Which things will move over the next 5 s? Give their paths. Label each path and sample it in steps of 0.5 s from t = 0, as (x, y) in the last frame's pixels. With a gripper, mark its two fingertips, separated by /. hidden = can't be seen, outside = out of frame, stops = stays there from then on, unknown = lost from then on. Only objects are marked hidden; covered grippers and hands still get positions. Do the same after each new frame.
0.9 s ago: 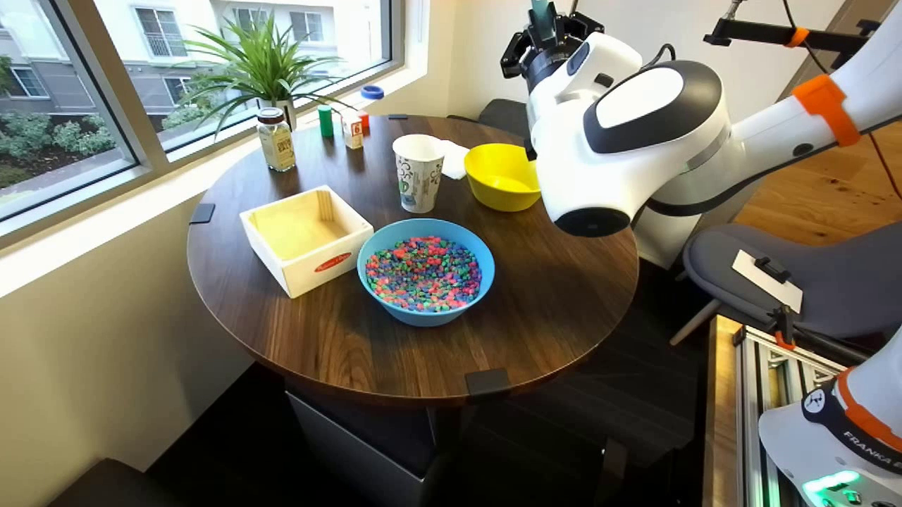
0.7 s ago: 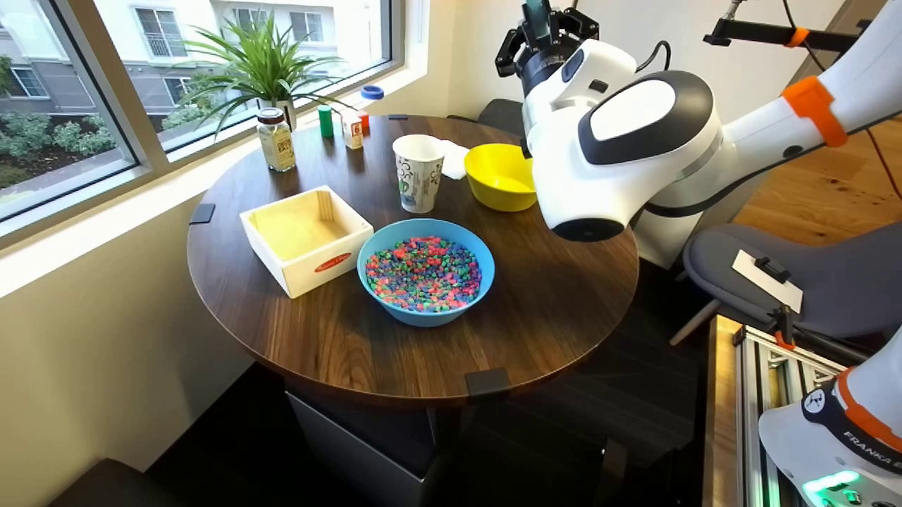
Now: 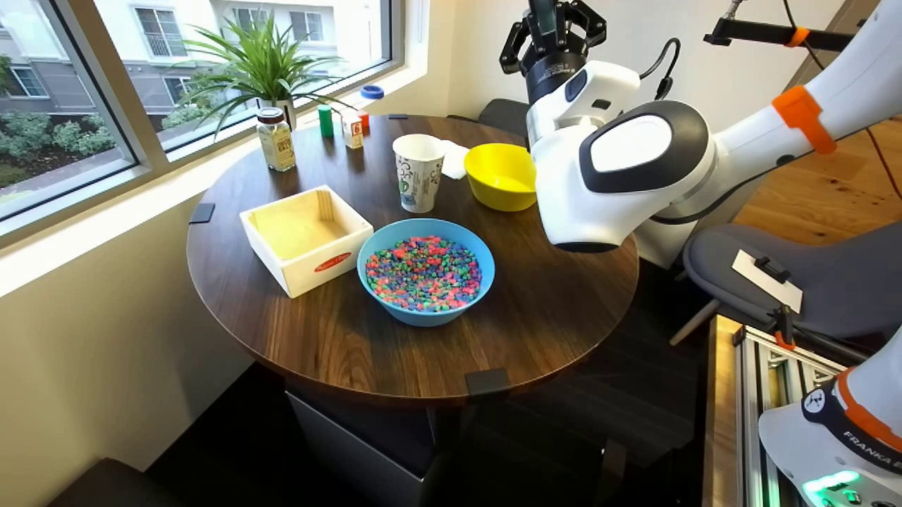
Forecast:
blue measuring scoop: hidden hidden hidden hidden hidden hidden hidden (563, 91) (554, 149) (552, 193) (560, 218)
gripper: outside outside outside outside outside outside (582, 12)/(565, 14) (573, 64)/(558, 63) (557, 126)/(543, 123) (552, 179)/(538, 176) (564, 205)/(550, 203)

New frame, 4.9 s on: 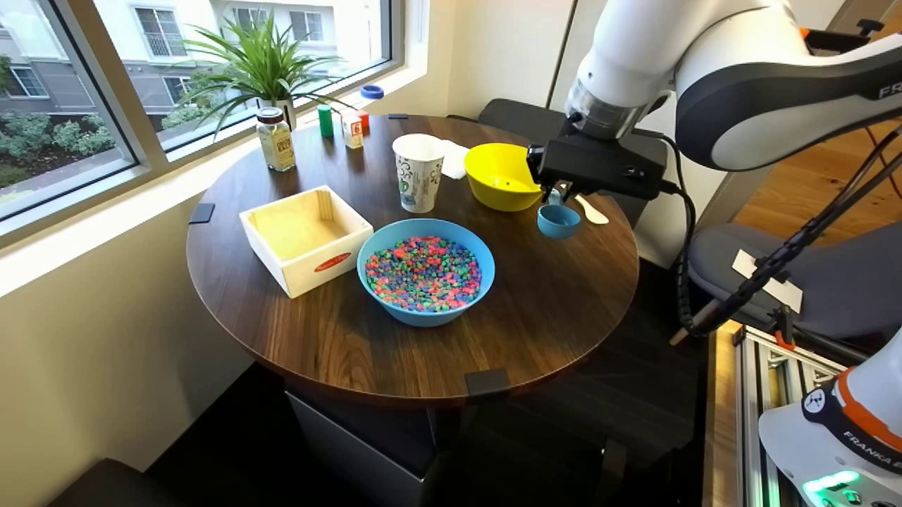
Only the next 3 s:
blue measuring scoop: (557, 214) (570, 229) (574, 241) stops
gripper: (559, 200)/(545, 197) (570, 214)/(556, 213) (573, 225)/(559, 224) (585, 221)/(547, 221) (606, 196)/(551, 199) (630, 155)/(574, 168) (635, 138)/(580, 156)

